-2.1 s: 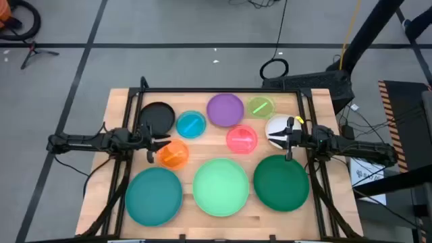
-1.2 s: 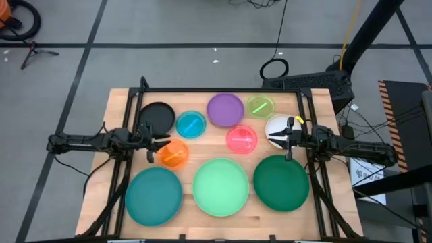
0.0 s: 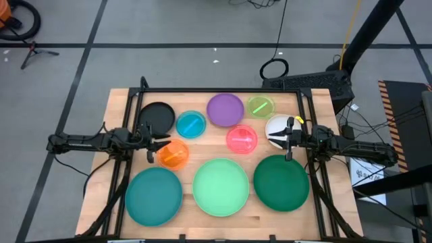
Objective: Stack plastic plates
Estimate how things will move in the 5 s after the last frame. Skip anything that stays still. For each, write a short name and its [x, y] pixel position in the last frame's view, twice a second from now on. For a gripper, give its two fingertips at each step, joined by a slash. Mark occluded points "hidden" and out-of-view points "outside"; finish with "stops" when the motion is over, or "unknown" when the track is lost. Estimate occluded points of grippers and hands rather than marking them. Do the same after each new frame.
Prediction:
robot's left gripper: [171, 137]/[171, 142] [171, 137]/[171, 142] [168, 132]/[168, 137] [163, 124]/[164, 130] [161, 121]/[162, 127] [161, 130]/[161, 136] [153, 132]/[151, 139] [147, 132]/[143, 139] stops
robot's right gripper: [268, 140]/[268, 137] [268, 140]/[268, 137] [276, 141]/[274, 138] [261, 135]/[261, 132] [233, 135]/[233, 132] [206, 152]/[206, 149] [186, 170]/[186, 167] [177, 176]/[177, 172] [176, 177]/[177, 174] [176, 174]/[177, 171] [174, 173]/[176, 169]

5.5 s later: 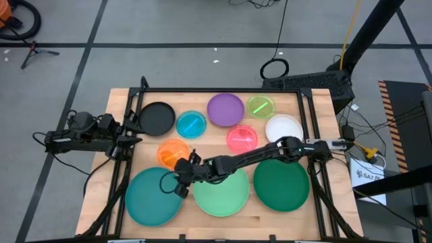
large teal plate: [154, 196] [154, 196] [154, 196] [154, 196] [154, 196] [158, 200] [163, 206] [172, 210] [182, 213] [193, 214] [203, 210]
robot's right gripper: [175, 176]/[177, 173] [177, 178]/[181, 170] [178, 177]/[182, 169] [177, 176]/[181, 168] [176, 179]/[180, 172] [175, 179]/[178, 172] [174, 177]/[174, 176] [168, 181]/[168, 180] [174, 186]/[174, 186] [190, 181]/[190, 181] [200, 177]/[200, 176]

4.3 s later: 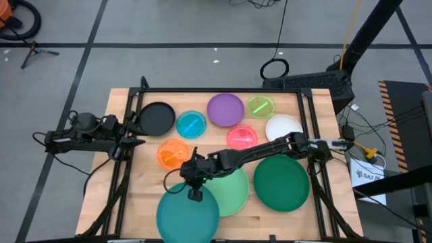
large teal plate: [188, 215] [200, 212] [208, 207] [215, 196] [220, 184] stops
robot's left gripper: [148, 135]/[145, 142] [148, 135]/[145, 141] [148, 135]/[145, 142] [149, 135]/[146, 142] [151, 126]/[150, 132] [150, 125]/[149, 131] [148, 123]/[147, 129] [145, 121]/[144, 128] [142, 119]/[142, 126] stops
robot's right gripper: [186, 182]/[186, 182] [196, 179]/[196, 178] [202, 173]/[202, 173] [214, 163]/[214, 163] [226, 152]/[226, 151] [226, 156]/[227, 154] [225, 156]/[226, 154] [225, 170]/[226, 168] [258, 199]/[259, 196] [257, 218]/[258, 216] [272, 216]/[272, 215]

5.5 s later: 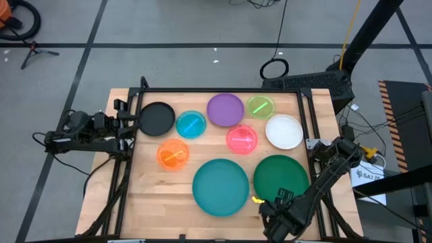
large dark green plate: [281, 183] [281, 183] [281, 183] [281, 183] [281, 183] [284, 184] [286, 186] [284, 186] [283, 185] [263, 176] [243, 168]
robot's right gripper: [273, 217]/[276, 208] [272, 213]/[275, 203] [272, 212]/[274, 202] [272, 209]/[274, 201] [271, 209]/[272, 207] [271, 209]/[271, 208] [275, 207]/[275, 206] [273, 205]/[273, 205] [271, 203]/[271, 203] [258, 193]/[258, 193] [243, 185]/[243, 185]

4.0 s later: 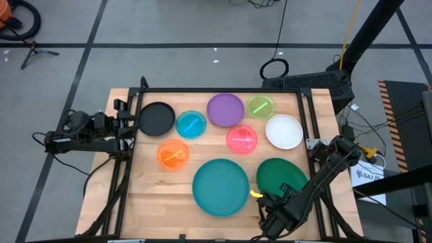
large dark green plate: [283, 185] [263, 176] [243, 168] [227, 167] [221, 176] [221, 181] [221, 185] stops
robot's right gripper: [271, 203]/[271, 203] [258, 193]/[258, 193] [243, 185]/[243, 185] [224, 192]/[224, 192] [225, 198]/[225, 198] [224, 205]/[224, 205] [223, 207]/[223, 204] [222, 208]/[223, 203] [218, 190]/[220, 187] [214, 177]/[216, 174] [214, 156]/[216, 153]

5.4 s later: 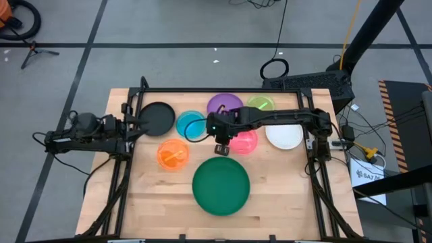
purple plate: [225, 110] [225, 110] [225, 110] [226, 110] [227, 110] [225, 108] [220, 111] [218, 127] [220, 150] [221, 174] [223, 180]
robot's left gripper: [150, 123]/[150, 130] [155, 129]/[154, 135] [155, 128]/[154, 134] [154, 126]/[154, 133] [154, 126]/[154, 133] [155, 127]/[154, 133] [154, 126]/[154, 133] [154, 125]/[154, 131] [155, 125]/[154, 131] [155, 122]/[156, 127] [168, 124]/[169, 128]
robot's right gripper: [217, 139]/[217, 136] [217, 127]/[218, 123] [221, 126]/[223, 120] [221, 126]/[223, 120] [220, 128]/[222, 122] [220, 124]/[220, 123] [216, 120]/[216, 120] [215, 157]/[215, 157] [224, 191]/[224, 190] [226, 197]/[226, 196] [229, 200]/[227, 194]

